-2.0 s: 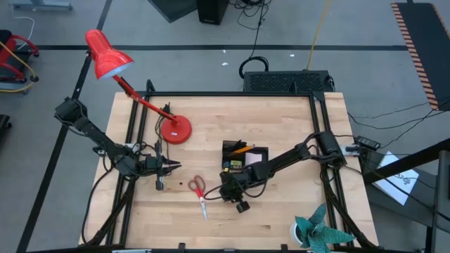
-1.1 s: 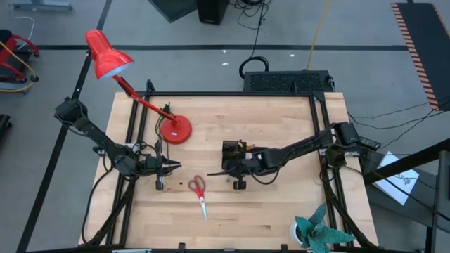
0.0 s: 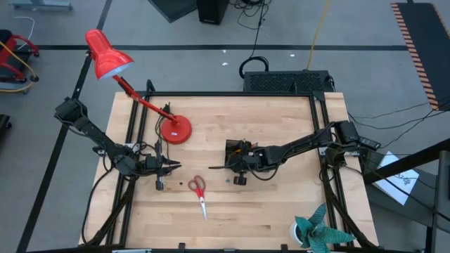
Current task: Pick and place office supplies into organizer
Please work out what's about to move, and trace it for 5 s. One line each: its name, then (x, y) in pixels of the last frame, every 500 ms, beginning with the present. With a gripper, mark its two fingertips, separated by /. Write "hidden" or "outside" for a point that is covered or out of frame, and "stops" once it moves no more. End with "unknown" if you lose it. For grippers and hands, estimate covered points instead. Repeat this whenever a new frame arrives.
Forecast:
small blue clip: (228, 181) (228, 181) (228, 181) hidden hidden hidden hidden hidden hidden (227, 197) (227, 197)
robot's right gripper: (231, 163)/(231, 160) (230, 166)/(232, 158) (231, 181)/(229, 173) (228, 185)/(226, 178) (225, 182)/(224, 178) (228, 179)/(228, 178) (230, 190)/(230, 190) (225, 198)/(225, 198) (231, 203)/(226, 195) (229, 198)/(224, 191) (229, 199)/(223, 193)

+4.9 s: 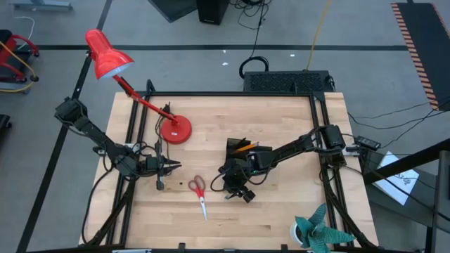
robot's left gripper: (181, 163)/(181, 165) (181, 163)/(181, 165) (181, 163)/(181, 165) (181, 163)/(181, 165) (181, 163)/(181, 166) (181, 163)/(181, 166) (181, 163)/(181, 166) (181, 163)/(181, 166) (181, 163)/(181, 166) (182, 167)/(182, 169) (178, 176)/(178, 178)
robot's right gripper: (229, 198)/(223, 191) (230, 201)/(225, 196) (234, 199)/(230, 195) (228, 197)/(227, 195) (223, 189)/(222, 187) (220, 169)/(220, 167) (229, 162)/(229, 160) (232, 162)/(233, 157) (228, 163)/(228, 158) (228, 187)/(228, 187) (243, 178)/(243, 178)

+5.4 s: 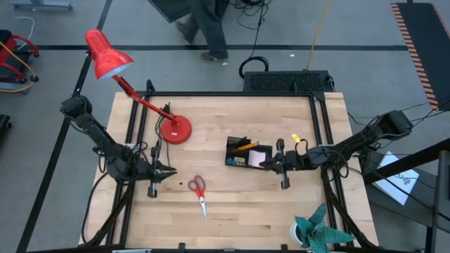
robot's left gripper: (177, 170)/(177, 172) (173, 175)/(174, 177) (170, 186)/(172, 187) (166, 187)/(168, 188) (160, 185)/(162, 186) (164, 185)/(166, 186) (164, 187)/(168, 189) (159, 184)/(170, 186) (162, 182)/(172, 184) (161, 182)/(171, 184) (159, 179)/(170, 182)

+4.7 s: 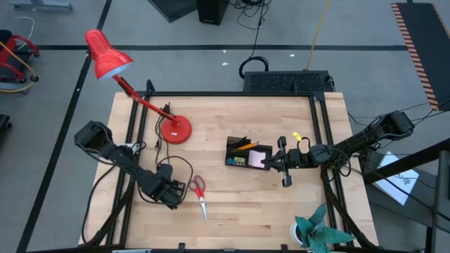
robot's left gripper: (161, 181)/(172, 184) (158, 180)/(168, 183) (161, 183)/(171, 185) (161, 183)/(171, 185) (166, 183)/(169, 184) (169, 182)/(172, 184) (174, 193)/(174, 197) (169, 190)/(169, 190) (170, 187)/(169, 189) (171, 177)/(170, 179) (164, 183)/(164, 185)

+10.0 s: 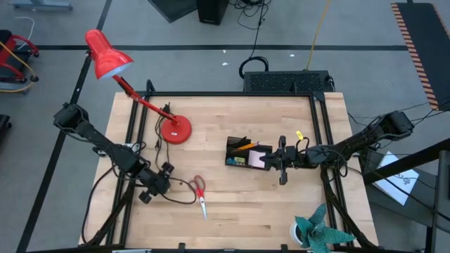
robot's left gripper: (171, 187)/(167, 192) (172, 187)/(169, 193) (172, 188)/(169, 195) (172, 188)/(170, 194) (171, 184)/(169, 191) (169, 186)/(168, 193) (170, 187)/(168, 194) (170, 185)/(169, 192) (170, 187)/(169, 192) (172, 190)/(171, 193) (183, 184)/(183, 187)

